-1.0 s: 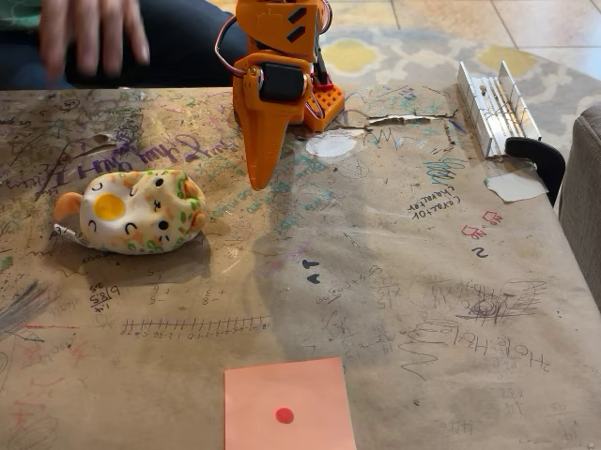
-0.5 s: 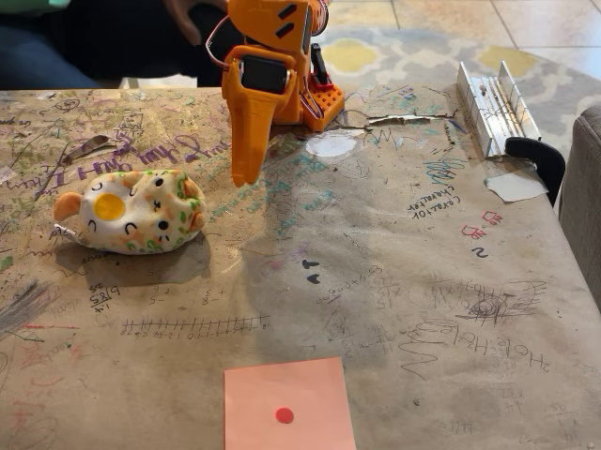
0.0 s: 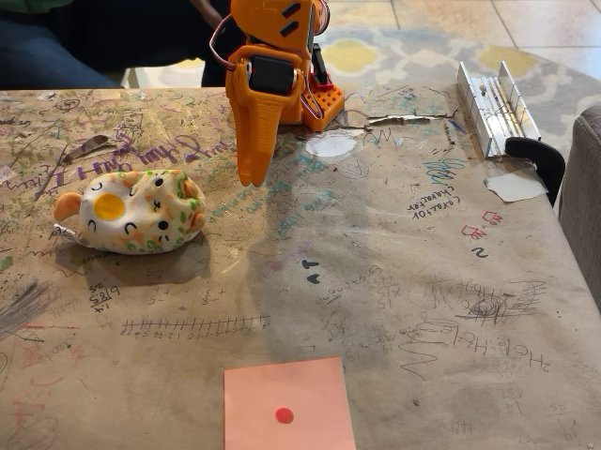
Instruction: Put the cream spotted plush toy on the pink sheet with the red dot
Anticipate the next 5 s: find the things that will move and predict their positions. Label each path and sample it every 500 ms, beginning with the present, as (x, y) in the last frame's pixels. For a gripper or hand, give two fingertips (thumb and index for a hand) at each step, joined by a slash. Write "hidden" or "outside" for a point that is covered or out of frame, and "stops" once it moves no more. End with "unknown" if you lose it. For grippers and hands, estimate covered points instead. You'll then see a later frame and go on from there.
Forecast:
cream spotted plush toy: (135, 212) (135, 212) (135, 212) (135, 212) (129, 203) hidden hidden hidden hidden (209, 330) (209, 330)
orange robot gripper: (258, 185)/(245, 186) (195, 146)/(198, 141) (111, 186)/(135, 150) (158, 248)/(161, 202) (149, 223)/(150, 199) outside outside outside outside (276, 155)/(247, 164) (297, 183)/(267, 192)
human hand: (219, 28)/(235, 15) outside (214, 37)/(235, 9) (212, 38)/(235, 11) (211, 38)/(235, 11) (214, 36)/(240, 9) (217, 34)/(245, 8) (216, 33)/(240, 9) (215, 32)/(236, 10) (215, 36)/(235, 10) (216, 45)/(239, 10)

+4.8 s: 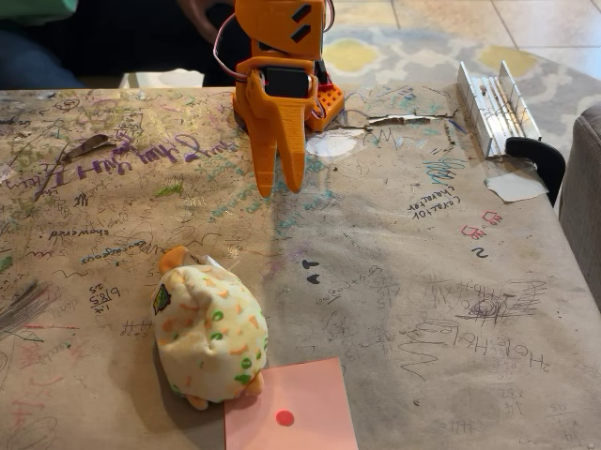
orange robot gripper: (296, 192)/(266, 197) (300, 169)/(269, 185) (288, 178)/(269, 183) (280, 180)/(273, 180) (286, 181)/(279, 181) (291, 182)/(282, 181) (288, 181)/(282, 180) stops
human hand: (216, 41)/(239, 8) (216, 50)/(240, 13) (219, 41)/(243, 9) (223, 33)/(246, 9) (228, 30)/(249, 8) (231, 28)/(252, 8) outside outside outside outside outside

